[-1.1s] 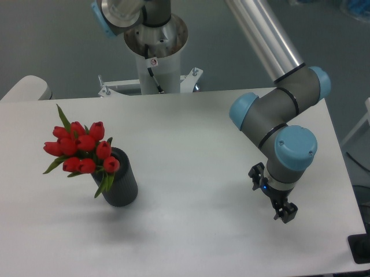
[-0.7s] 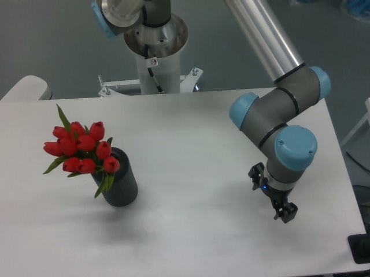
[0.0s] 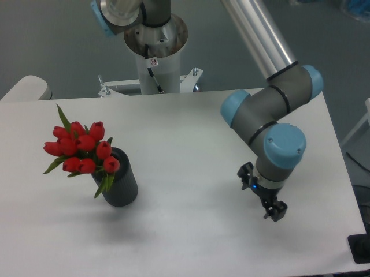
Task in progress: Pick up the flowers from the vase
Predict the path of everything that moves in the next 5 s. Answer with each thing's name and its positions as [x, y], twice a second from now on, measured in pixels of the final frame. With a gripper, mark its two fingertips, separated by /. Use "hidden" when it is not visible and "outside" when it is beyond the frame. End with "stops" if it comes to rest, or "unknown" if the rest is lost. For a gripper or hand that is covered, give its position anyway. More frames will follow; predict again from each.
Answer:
red tulip bouquet: [86, 155] [86, 155] [86, 155] [86, 155] [86, 155] [87, 155] [91, 159] [96, 157] [101, 153] [107, 149] [130, 140]
gripper: [268, 215]/[247, 188] [231, 208]/[211, 181] [196, 190]/[175, 163] [159, 159]/[139, 133] [126, 164]/[110, 134] [113, 176]/[98, 146] [97, 174]/[90, 160] [92, 166]/[91, 164] [102, 160]/[101, 158] [102, 157]/[100, 155] [117, 154]/[116, 151]

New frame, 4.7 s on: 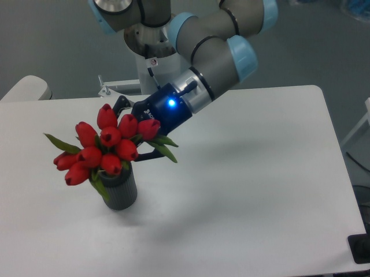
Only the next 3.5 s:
red tulip bouquet: [108, 149] [141, 136] [170, 134] [213, 166] [248, 199] [258, 207] stops
gripper: [103, 158]/[101, 156] [129, 148]/[127, 145] [150, 141]/[148, 139] [183, 178]/[180, 176] [240, 209]/[238, 208] [260, 208]/[258, 207] [260, 199]/[258, 198] [258, 204]/[257, 202]

